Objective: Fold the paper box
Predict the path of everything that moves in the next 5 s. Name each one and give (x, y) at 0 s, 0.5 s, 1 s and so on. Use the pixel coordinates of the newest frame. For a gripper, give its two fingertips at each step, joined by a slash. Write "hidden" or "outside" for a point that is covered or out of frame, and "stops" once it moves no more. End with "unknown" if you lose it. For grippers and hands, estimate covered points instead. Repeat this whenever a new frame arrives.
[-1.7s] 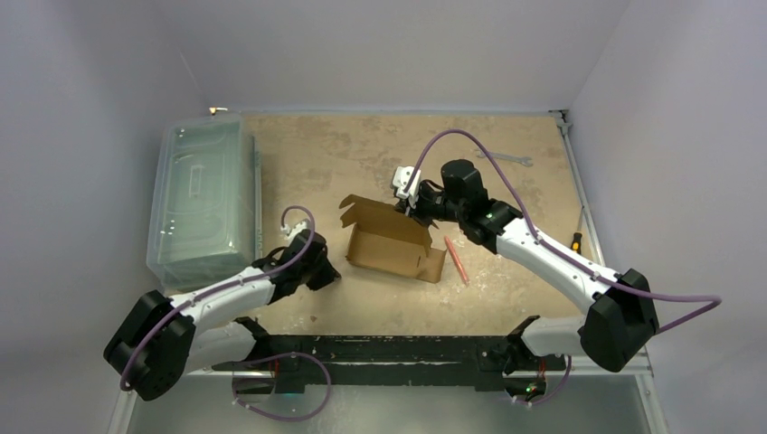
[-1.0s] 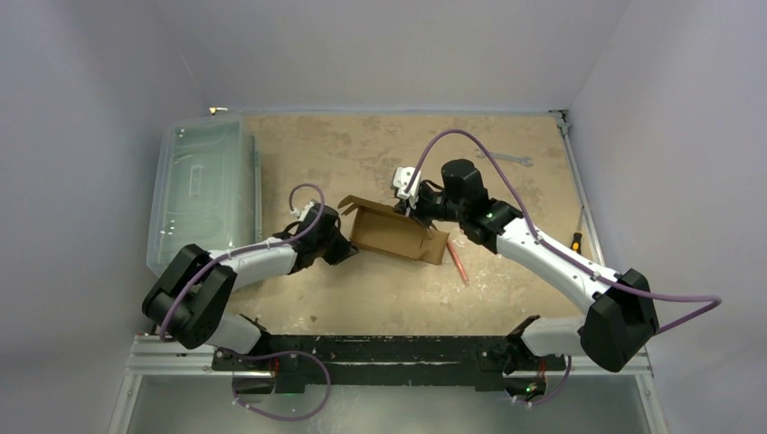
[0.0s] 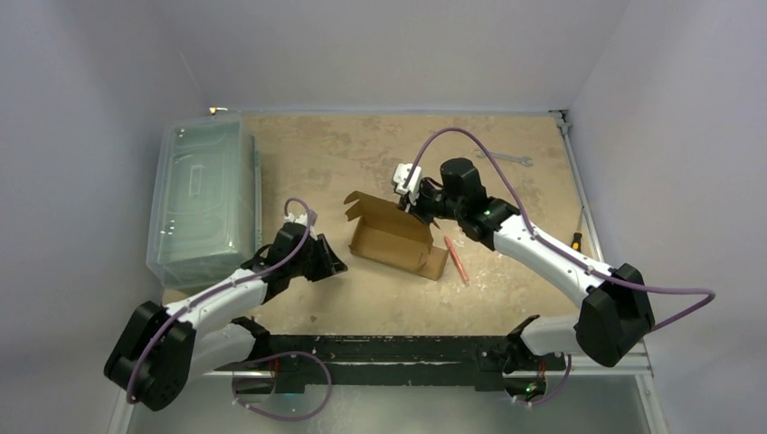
brown cardboard box: (393, 236) (393, 234) (393, 235) (393, 237) (392, 234) (386, 226) (386, 223) (385, 223) (386, 223) stops
robot's left gripper: (340, 269)/(346, 267) (338, 242)/(357, 241) (346, 226)/(359, 226) (354, 229)/(358, 229) (353, 233)/(356, 233) (339, 235)/(341, 235) (340, 235)/(342, 234) (345, 237)/(347, 236) (348, 239)/(350, 238) (352, 243)/(357, 242) (342, 238)/(361, 235)
robot's right gripper: (398, 206)/(398, 205) (397, 209)/(399, 204) (397, 210)/(401, 201) (400, 209)/(404, 198) (400, 209)/(405, 197) (404, 212)/(415, 186) (415, 238)/(416, 200) (399, 279)/(386, 241) (381, 277)/(372, 244) (378, 266)/(375, 250) (377, 262)/(376, 254)

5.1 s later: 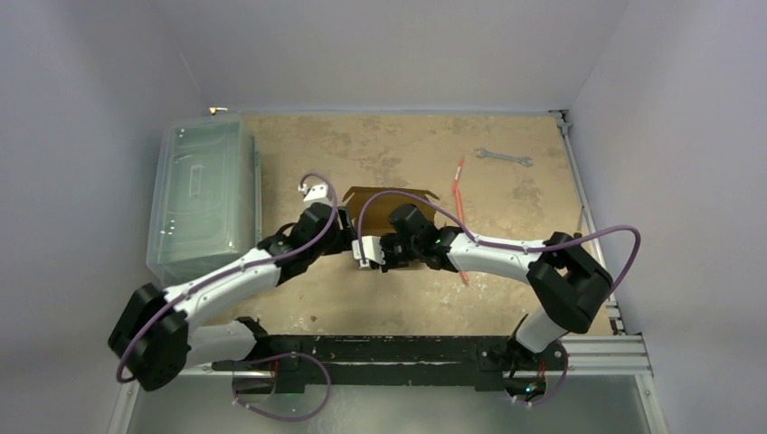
brown cardboard box: (391, 225) (391, 225) (394, 233) (393, 227) (392, 220) (392, 219) (392, 216) (391, 209) (395, 211) (395, 208) (390, 202)
robot's left gripper: (335, 238)/(356, 235) (322, 246)/(343, 241) (338, 227)/(356, 229) (340, 224)/(358, 228) (343, 222)/(360, 225) (347, 220)/(362, 222) (359, 217)/(365, 217) (363, 218)/(365, 218) (366, 218)/(368, 219) (362, 217)/(368, 218) (350, 211)/(368, 214)
robot's right gripper: (377, 261)/(376, 255) (379, 257)/(379, 256) (386, 261)/(386, 261) (387, 259)/(386, 257) (383, 262)/(381, 251) (380, 259)/(380, 256) (380, 258)/(380, 254) (379, 258)/(379, 252) (378, 257)/(378, 257) (379, 263)/(379, 252) (382, 256)/(381, 230)

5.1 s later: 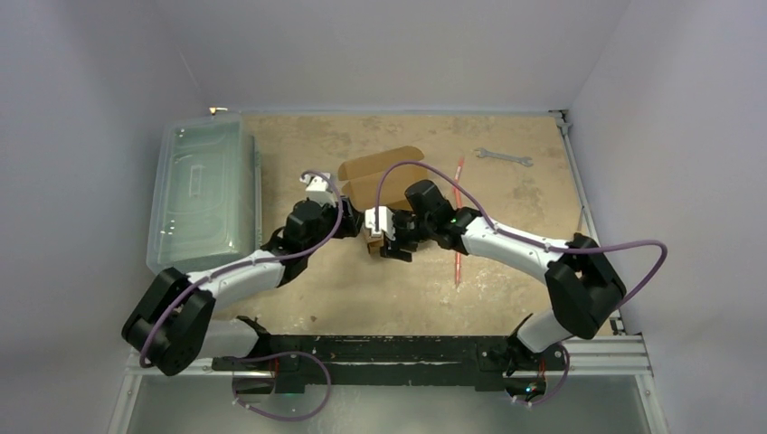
robot's left gripper: (346, 213)/(364, 215) (341, 231)/(360, 228) (349, 236)/(366, 229) (364, 235)/(369, 233) (359, 232)/(361, 232) (349, 223)/(351, 224) (345, 225)/(347, 225) (348, 224)/(349, 224) (344, 222)/(350, 223) (341, 226)/(350, 227) (334, 223)/(358, 226)
robot's right gripper: (384, 255)/(383, 230) (386, 250)/(387, 233) (389, 248)/(390, 239) (385, 257)/(385, 252) (396, 242)/(397, 219) (409, 193)/(434, 179) (416, 181)/(442, 171) (414, 194)/(423, 190) (414, 194)/(414, 194) stops

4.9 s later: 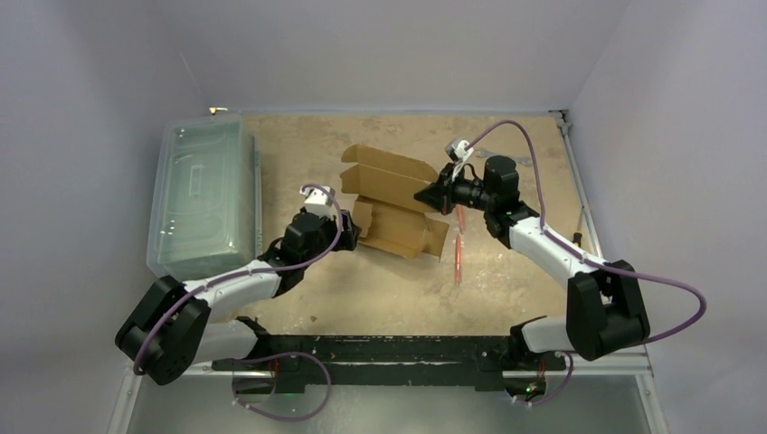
brown cardboard box: (393, 203) (389, 207) (384, 211) (381, 215) (381, 221) (381, 225) (378, 224) (376, 225) (377, 224) (381, 224) (384, 223)
robot's left gripper: (335, 225)/(359, 228) (340, 230)/(355, 234) (334, 231)/(351, 237) (314, 217)/(345, 224) (319, 226)/(346, 236) (320, 229)/(345, 236) (317, 238)/(340, 243) (318, 236)/(339, 242) (317, 226)/(339, 231) (307, 225)/(336, 228) (311, 241)/(333, 241)
robot's right gripper: (415, 194)/(415, 194) (407, 211)/(407, 211) (399, 216)/(399, 216) (399, 202)/(400, 202) (400, 231)/(400, 231) (398, 234)/(398, 234) (396, 230)/(396, 230) (400, 231)/(400, 231) (404, 215)/(404, 215) stops

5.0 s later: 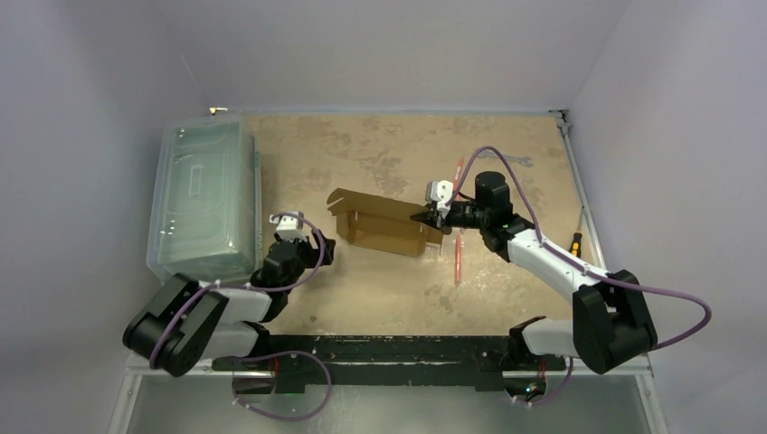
robot's left gripper: (311, 240)/(334, 240) (321, 225)/(348, 230) (324, 220)/(349, 227) (335, 219)/(355, 227) (341, 220)/(354, 226) (343, 223)/(354, 226) (347, 224)/(360, 225) (346, 224)/(359, 225) (335, 226)/(355, 227) (326, 229)/(345, 232) (326, 232)/(345, 238)

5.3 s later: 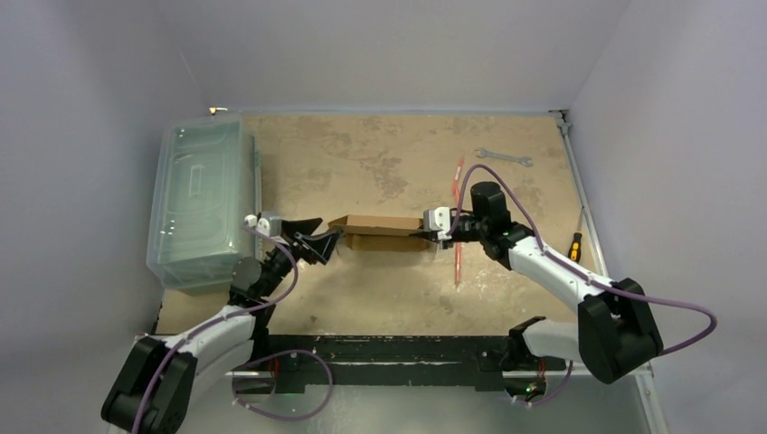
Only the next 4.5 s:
brown cardboard box: (385, 233) (384, 232) (391, 220) (396, 226) (400, 228) (405, 228) (404, 217) (405, 219) (408, 227) (410, 237)
robot's left gripper: (323, 218)/(341, 229) (343, 225)/(354, 233) (351, 217)/(352, 218) (354, 219)/(355, 220) (360, 213)/(361, 214) (363, 208)/(364, 209) (345, 192)/(364, 206) (316, 226)/(341, 237) (325, 227)/(349, 240) (335, 225)/(357, 241)
robot's right gripper: (409, 234)/(409, 234) (410, 233)/(410, 233) (411, 230)/(409, 206) (416, 228)/(411, 195) (418, 204)/(415, 167) (406, 206)/(405, 199) (408, 199)/(408, 199) (420, 197)/(420, 196) (418, 197)/(418, 196) (420, 215)/(420, 215)

